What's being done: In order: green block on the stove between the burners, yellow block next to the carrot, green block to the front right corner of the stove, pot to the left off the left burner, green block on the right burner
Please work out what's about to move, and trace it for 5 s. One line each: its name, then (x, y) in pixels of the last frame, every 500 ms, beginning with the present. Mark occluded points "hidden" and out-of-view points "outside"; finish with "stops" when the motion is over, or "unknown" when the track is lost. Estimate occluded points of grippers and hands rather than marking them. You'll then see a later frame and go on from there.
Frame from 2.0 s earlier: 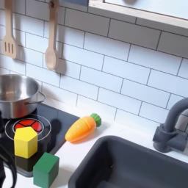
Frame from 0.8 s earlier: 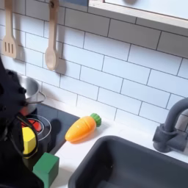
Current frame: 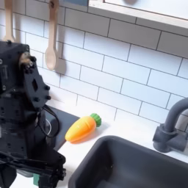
green block: (46, 170) (46, 170) (46, 170) (46, 170) (46, 170) (47, 171) (49, 170) (37, 163) (17, 151) (1, 141) hidden
gripper: (30, 183) (38, 177) (40, 171) (44, 168) (48, 176) (50, 178) (51, 178) (43, 160) (11, 142) outside outside

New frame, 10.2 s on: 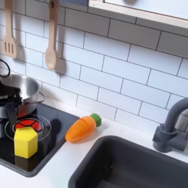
gripper: outside (9, 116) (23, 117) (21, 119) (17, 126) (26, 132) (27, 132) (26, 133) (25, 138) (24, 143) (23, 143)

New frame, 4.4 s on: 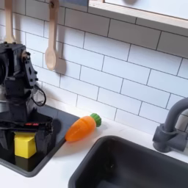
yellow pentagonal block: (26, 142) (25, 142) (25, 142) (32, 133) (39, 124) (46, 120) (48, 120) (52, 120) stops
gripper: (24, 143) (23, 144) (25, 143) (33, 133) (41, 124) (47, 120) (49, 120) (53, 127) (54, 121) (46, 114) (5, 113)

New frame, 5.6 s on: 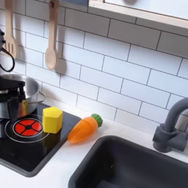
gripper: outside outside outside outside outside outside outside outside outside outside (9, 128)

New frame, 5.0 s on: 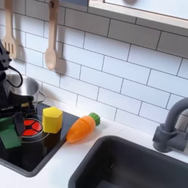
green block: (9, 133) (21, 145) (25, 150) (26, 149) stops
gripper: (9, 128) (20, 141) (25, 146) (25, 145) (26, 146) (24, 149) (26, 145) (27, 132) (13, 120) outside outside

